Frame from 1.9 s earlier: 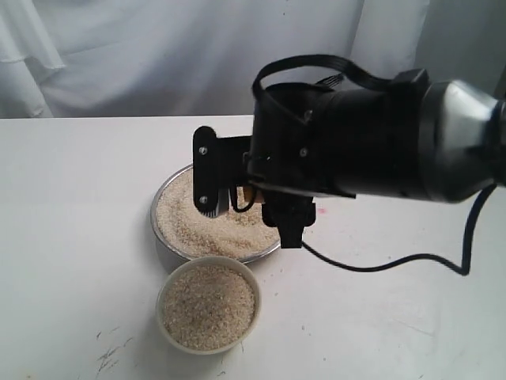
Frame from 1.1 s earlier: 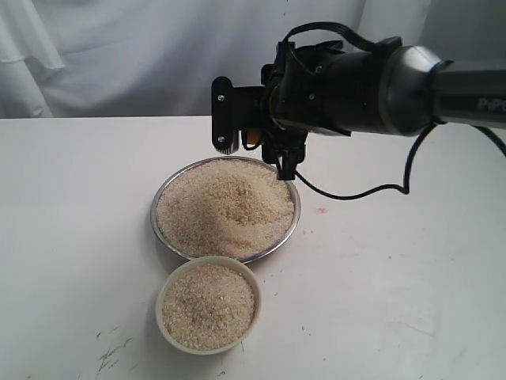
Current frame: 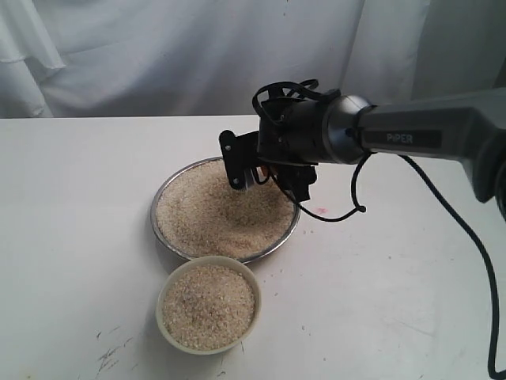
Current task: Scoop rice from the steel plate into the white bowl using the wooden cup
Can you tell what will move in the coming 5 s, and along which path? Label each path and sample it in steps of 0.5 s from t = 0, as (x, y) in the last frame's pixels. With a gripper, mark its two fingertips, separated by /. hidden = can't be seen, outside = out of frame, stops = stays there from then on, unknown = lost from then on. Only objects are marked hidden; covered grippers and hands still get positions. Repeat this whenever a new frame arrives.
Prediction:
wooden cup: (267, 168) (266, 177) (261, 192) (251, 201) (246, 209) (240, 215) (233, 213) (228, 213) (223, 214) (216, 211) (210, 207)
robot's right gripper: (295, 168)/(284, 124) (300, 173)/(285, 129) (300, 182)/(282, 141) (293, 190)/(273, 149) (286, 203)/(264, 164) (283, 203)/(261, 164) (268, 206)/(250, 166) (264, 209)/(247, 167) (253, 211)/(236, 169) (239, 212)/(224, 170) (230, 215)/(220, 171)

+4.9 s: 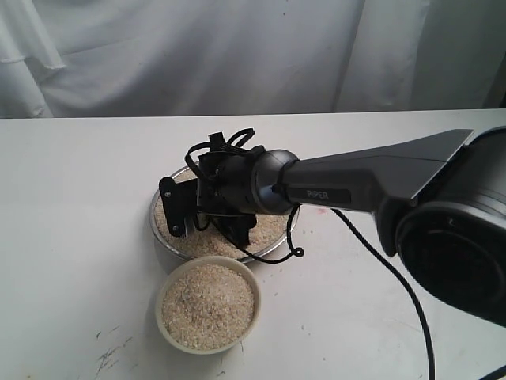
wooden cup: (211, 207) (203, 205) (204, 201) (206, 196) (205, 184) (205, 171) (208, 162) (219, 159) (230, 175) (229, 224) (227, 259)
robot's right gripper: (233, 215)/(222, 172) (220, 217)/(213, 173) (219, 214)/(216, 170) (219, 210)/(221, 166) (212, 204)/(220, 161) (202, 189)/(217, 147) (212, 185)/(232, 144) (216, 188)/(241, 147) (238, 201)/(265, 155) (230, 265)/(254, 209) (231, 287)/(247, 224)

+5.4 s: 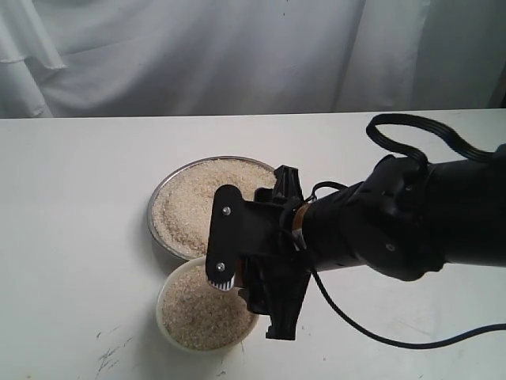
wooden cup: (239, 268) (240, 264) (241, 260) (240, 257) (237, 253) (234, 250) (231, 250) (225, 255) (219, 257) (217, 254) (223, 249)
robot's right gripper: (247, 289)/(252, 224) (254, 266)/(248, 203) (265, 268)/(244, 209) (262, 283)/(238, 226) (262, 272)/(234, 216) (262, 268)/(237, 212) (264, 269)/(237, 214) (261, 270)/(232, 218) (259, 270)/(227, 220) (254, 263)/(221, 213) (265, 254)/(230, 206)

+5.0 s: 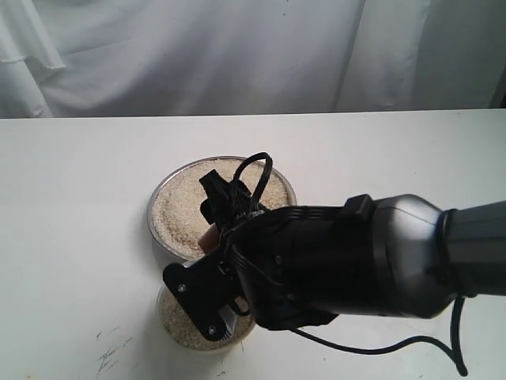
wooden cup: (223, 249) (221, 248) (219, 248) (214, 248) (209, 248) (204, 243) (203, 245) (209, 226) (219, 193) (231, 134) (250, 54)
robot's right gripper: (265, 254)/(230, 206) (259, 257)/(222, 210) (260, 248)/(222, 202) (257, 244)/(216, 200) (258, 240)/(215, 197) (255, 230)/(210, 188) (251, 231)/(205, 189) (248, 246)/(204, 201) (248, 234)/(228, 165) (240, 172)/(271, 100) (229, 97)/(285, 52)

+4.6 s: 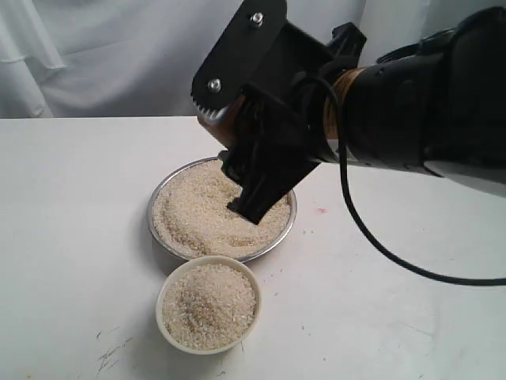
wooden cup: (234, 120) (255, 38) (342, 47) (419, 69) (384, 152) (363, 171) (346, 185) (338, 188) stops
robot's right gripper: (230, 155)/(270, 89) (227, 82)/(284, 40) (283, 68)/(340, 43) (370, 87)/(427, 71) (350, 168)/(392, 152) (329, 196)/(362, 175) (313, 207)/(341, 184) (308, 207)/(335, 184) (311, 193)/(348, 177) (308, 168)/(345, 150) (351, 76)/(390, 67)

